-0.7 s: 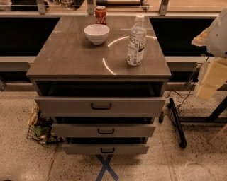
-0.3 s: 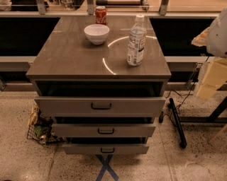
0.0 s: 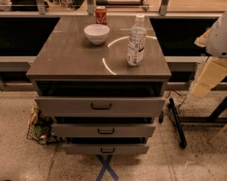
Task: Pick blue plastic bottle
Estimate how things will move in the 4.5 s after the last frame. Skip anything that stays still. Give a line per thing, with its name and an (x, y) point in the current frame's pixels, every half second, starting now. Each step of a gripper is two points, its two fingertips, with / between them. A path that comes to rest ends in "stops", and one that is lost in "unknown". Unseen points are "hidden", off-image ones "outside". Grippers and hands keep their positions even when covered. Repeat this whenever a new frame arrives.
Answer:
clear plastic bottle with white cap: (137, 43) (137, 43) (137, 43) (137, 43) (137, 43) (137, 43) (137, 43) (136, 43) (131, 43) (132, 33)
robot gripper: (191, 98)/(195, 43) (175, 89)/(193, 43) (163, 81)/(188, 42) (154, 74)/(180, 40) (144, 66)/(173, 38) (137, 64)/(166, 40) (128, 59)/(154, 39) (124, 57)/(143, 43) (124, 55)/(134, 46) (125, 46)/(135, 36)

